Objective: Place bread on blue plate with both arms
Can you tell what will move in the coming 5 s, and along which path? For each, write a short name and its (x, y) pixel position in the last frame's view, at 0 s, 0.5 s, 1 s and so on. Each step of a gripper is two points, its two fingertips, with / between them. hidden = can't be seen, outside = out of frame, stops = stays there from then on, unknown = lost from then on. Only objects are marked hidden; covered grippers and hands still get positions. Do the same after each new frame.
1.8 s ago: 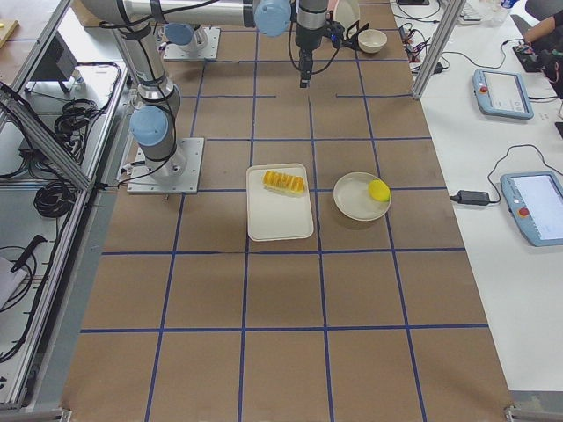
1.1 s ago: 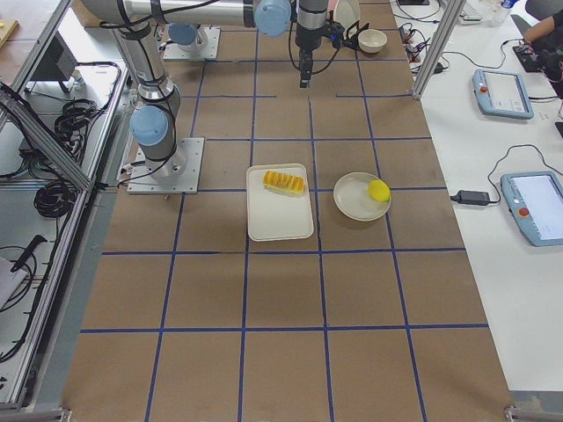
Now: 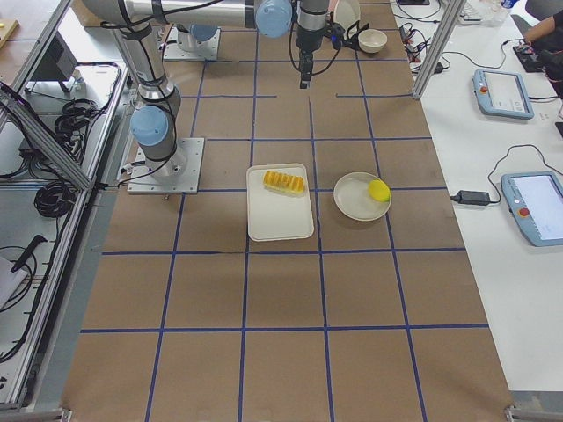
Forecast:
ridged yellow bread loaf: (283, 182) (283, 182) (283, 182) (283, 182) (283, 182) (283, 182) (283, 181) (287, 164) (293, 135) (299, 106) (302, 94)
blue plate: (309, 10) (309, 10) (309, 10) (307, 8) (305, 5) (302, 1) (290, 5) (287, 23) (295, 48) (302, 74) (307, 83)
robot's left gripper: outside outside outside/(316, 2) (313, 3)/(313, 5) outside outside outside (288, 9)/(288, 9) (298, 37)/(297, 38) (307, 62)/(307, 62) (314, 70)/(314, 71)
robot's right gripper: (301, 71)/(303, 88) (301, 88)/(302, 105) (294, 144)/(292, 162) (290, 161)/(287, 179) (294, 171)/(291, 189) (289, 173)/(286, 190) (288, 177)/(287, 188) (292, 174)/(292, 178) (294, 143)/(294, 147) (304, 104)/(305, 108) (306, 88)/(307, 90)

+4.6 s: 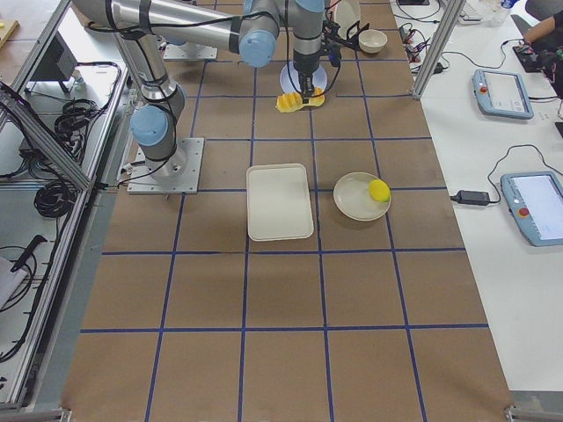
ridged yellow bread loaf: (300, 100) (302, 93) (305, 86) (309, 83) (315, 84) (317, 86) (317, 88) stops
blue plate: (304, 79) (308, 84) (312, 90) stops
robot's left gripper: (308, 65)/(308, 66) (317, 71)/(317, 71) (323, 49)/(324, 54) (311, 9)/(313, 18) outside outside stops
robot's right gripper: (305, 99)/(306, 102) (306, 87)/(308, 89) (307, 82)/(308, 84) (312, 83)/(314, 85) (318, 83)/(319, 85) (318, 84)/(320, 86) (318, 85)/(321, 89) (315, 79)/(324, 91) (317, 70)/(327, 83) (339, 64)/(347, 81) (334, 65)/(340, 83)

